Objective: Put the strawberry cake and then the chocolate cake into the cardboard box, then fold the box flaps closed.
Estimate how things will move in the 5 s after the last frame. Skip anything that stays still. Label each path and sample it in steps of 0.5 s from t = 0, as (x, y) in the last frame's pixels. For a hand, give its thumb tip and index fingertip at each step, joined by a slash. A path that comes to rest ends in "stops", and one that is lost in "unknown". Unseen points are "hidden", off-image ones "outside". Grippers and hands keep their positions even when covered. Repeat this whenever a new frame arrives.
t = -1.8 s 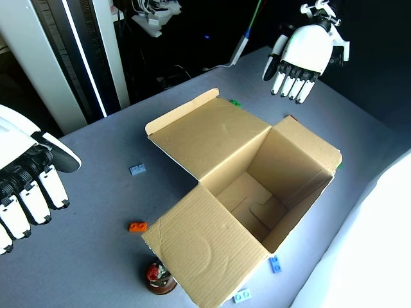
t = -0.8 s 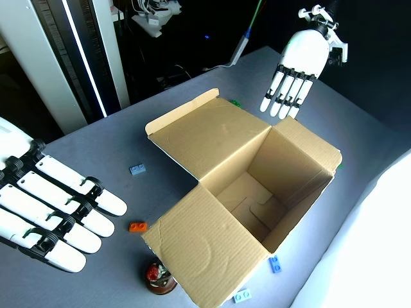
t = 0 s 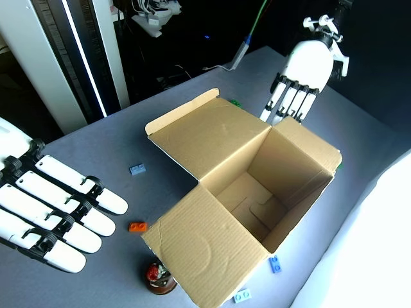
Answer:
right robot hand: (273, 93)/(261, 122) (283, 109)/(274, 132) (283, 117)/(281, 141) (284, 127)/(282, 148) (283, 133)/(282, 154) (281, 134)/(280, 154) (279, 135)/(279, 155) (277, 134)/(278, 152) (277, 130)/(278, 148) (277, 124)/(279, 142) (282, 117)/(282, 132)

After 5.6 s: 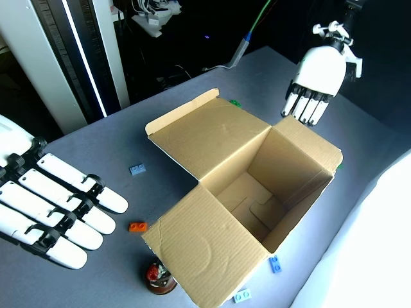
strawberry cake: hidden (324, 99) (325, 106) (326, 114) (311, 129) (292, 158) (269, 181) (251, 188) stops
left robot hand: (52, 168)/(125, 207) (52, 168)/(125, 207) (52, 169)/(125, 208) (53, 170)/(126, 210) (51, 179)/(123, 222) (63, 199)/(126, 250) (75, 220)/(130, 284) (92, 240)/(144, 307) (121, 254)/(172, 307) (146, 260)/(194, 307) (155, 257)/(200, 304)
right robot hand: (286, 107)/(286, 119) (304, 95)/(303, 110) (307, 100)/(303, 114) (307, 108)/(299, 122) (290, 122)/(281, 136) (272, 148)/(265, 167) (261, 152)/(254, 188) (268, 129)/(264, 187) (286, 106)/(299, 162) (293, 83)/(316, 129) (279, 81)/(298, 122)

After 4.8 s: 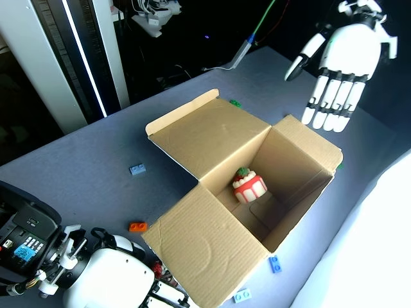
chocolate cake: (164, 275) (164, 271) (152, 266) (126, 270) (131, 261) (179, 218) hidden hidden hidden hidden (245, 226)
left robot hand: (153, 259)/(200, 307) (153, 257)/(191, 297) (143, 254)/(174, 292) (117, 258)/(147, 295) (120, 246)/(159, 289) (161, 204)/(213, 247) (200, 187)/(247, 219) (238, 177)/(273, 197) (255, 169)/(296, 186) (242, 160)/(313, 191) (191, 176)/(262, 246)
right robot hand: (286, 80)/(305, 123) (275, 84)/(292, 123) (273, 86)/(290, 124) (271, 85)/(288, 124) (270, 87)/(286, 125) (266, 92)/(284, 128) (264, 95)/(283, 128) (261, 97)/(283, 128) (261, 99)/(284, 127) (264, 100)/(289, 126) (271, 99)/(299, 123)

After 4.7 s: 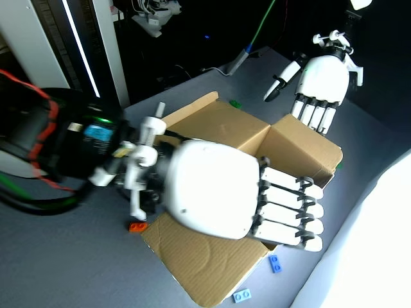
cardboard box with flaps: (243, 193) (244, 191) (243, 193) (240, 193) (242, 188) (244, 183) (245, 182) stops
left robot hand: (236, 157)/(320, 193) (161, 189)/(224, 282) (122, 211)/(161, 282) (128, 210)/(172, 266) (149, 188)/(200, 242) (169, 166)/(228, 219) (191, 148)/(251, 190) (193, 155)/(250, 191) (180, 171)/(230, 239) (110, 192)/(142, 284) (61, 204)/(82, 307)
right robot hand: (265, 100)/(291, 125) (275, 98)/(305, 122) (274, 96)/(302, 133) (253, 101)/(268, 148) (249, 107)/(262, 154) (245, 112)/(256, 160) (269, 109)/(293, 155) (286, 108)/(311, 152) (272, 102)/(288, 141) (250, 94)/(259, 131) (237, 87)/(244, 122)

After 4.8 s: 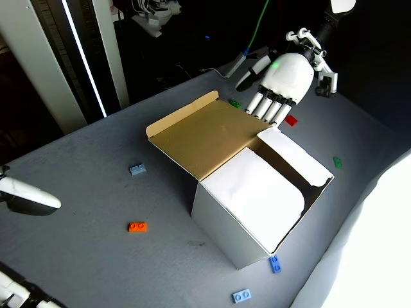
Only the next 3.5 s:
cardboard box with flaps: (245, 182) (253, 184) (260, 187) (266, 189) (264, 193) stops
left robot hand: (59, 205)/(80, 307) (63, 202)/(84, 306) (67, 198)/(87, 305) (71, 196)/(90, 303) (72, 195)/(91, 303) (73, 194)/(92, 303) (75, 188)/(88, 281) (82, 176)/(86, 244)
right robot hand: (237, 90)/(242, 124) (238, 82)/(246, 119) (239, 74)/(250, 114) (240, 71)/(254, 114) (239, 89)/(254, 134) (238, 106)/(255, 153) (257, 98)/(272, 142) (281, 89)/(299, 126)

